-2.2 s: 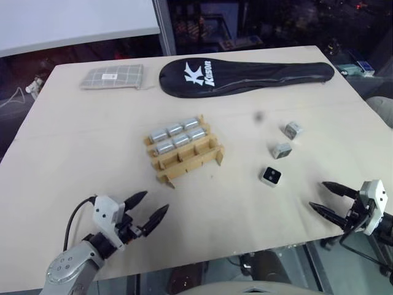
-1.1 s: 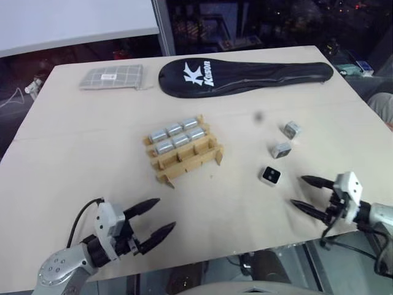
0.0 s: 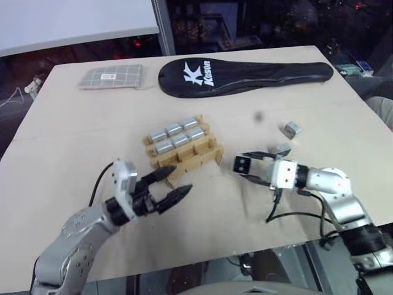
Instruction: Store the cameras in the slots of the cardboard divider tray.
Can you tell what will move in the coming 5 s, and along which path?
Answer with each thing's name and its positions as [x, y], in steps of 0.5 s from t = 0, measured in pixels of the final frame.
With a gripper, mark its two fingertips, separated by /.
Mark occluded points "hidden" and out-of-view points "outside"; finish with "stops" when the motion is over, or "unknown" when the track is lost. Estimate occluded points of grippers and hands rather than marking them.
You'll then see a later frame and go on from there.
small silver camera: [242, 165] [217, 173] [207, 181] [206, 181] [202, 178] [183, 167] [164, 157] [168, 158] [170, 158] [172, 158] [170, 161]
left gripper: [176, 167]/[192, 185] [188, 165]/[204, 184] [195, 168]/[208, 185] [200, 174]/[206, 183] [195, 171]/[201, 178] [177, 161]/[183, 168] [160, 151]/[165, 158] [162, 151]/[170, 159] [163, 151]/[175, 160] [164, 151]/[180, 160] [158, 146]/[161, 172]
right gripper: [242, 154]/[239, 175] [214, 161]/[217, 182] [202, 169]/[209, 189] [201, 166]/[208, 190] [207, 159]/[211, 192] [253, 171]/[255, 203] [300, 184]/[299, 214] [298, 183]/[297, 214] [296, 181]/[294, 212] [294, 179]/[292, 210] [297, 156]/[294, 183]

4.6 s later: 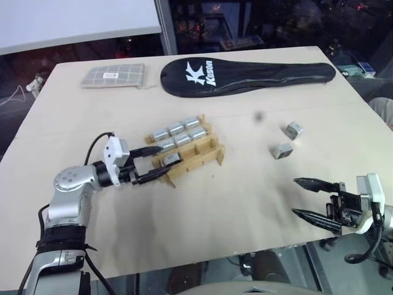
small silver camera: [281, 151] [281, 151] [281, 150] [279, 150] [278, 149] [249, 148] [201, 147] [181, 149] [181, 153] [183, 154] [184, 154]
left gripper: [163, 148]/[171, 167] [157, 145]/[158, 173] [155, 142]/[154, 175] [155, 139]/[156, 174] [155, 136]/[157, 173] [150, 136]/[155, 172] [140, 135]/[149, 169] [134, 136]/[145, 168] [131, 137]/[142, 170] [132, 138]/[143, 171] [139, 138]/[149, 171]
right gripper: [294, 179]/[292, 210] [298, 150]/[295, 176] [295, 140]/[291, 161] [287, 141]/[283, 158] [279, 143]/[275, 155] [248, 142]/[246, 154] [199, 140]/[199, 153] [179, 142]/[180, 155] [179, 146]/[180, 158] [177, 141]/[183, 159] [209, 119]/[214, 147]

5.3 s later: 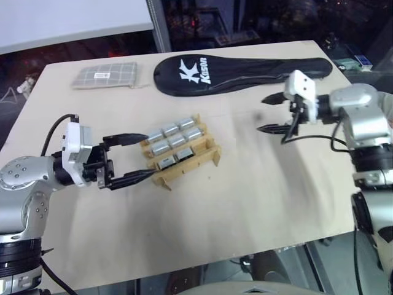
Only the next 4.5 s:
small silver camera: hidden [289, 128] [289, 128] [262, 133] [228, 139] [200, 144] stops
left gripper: [149, 137]/[157, 170] [158, 134]/[166, 167] [158, 135]/[165, 167] [153, 137]/[161, 169] [147, 140]/[157, 172] [141, 142]/[153, 174] [140, 141]/[151, 174] [140, 141]/[151, 173] [141, 142]/[152, 175] [151, 167]/[165, 195]
right gripper: [261, 101]/[257, 128] [304, 119]/[285, 133] [294, 125]/[286, 133] [264, 128]/[261, 137] [228, 132]/[230, 143] [199, 136]/[205, 147] [199, 138]/[206, 149] [199, 134]/[206, 148] [213, 125]/[222, 151] [282, 151]/[282, 176]

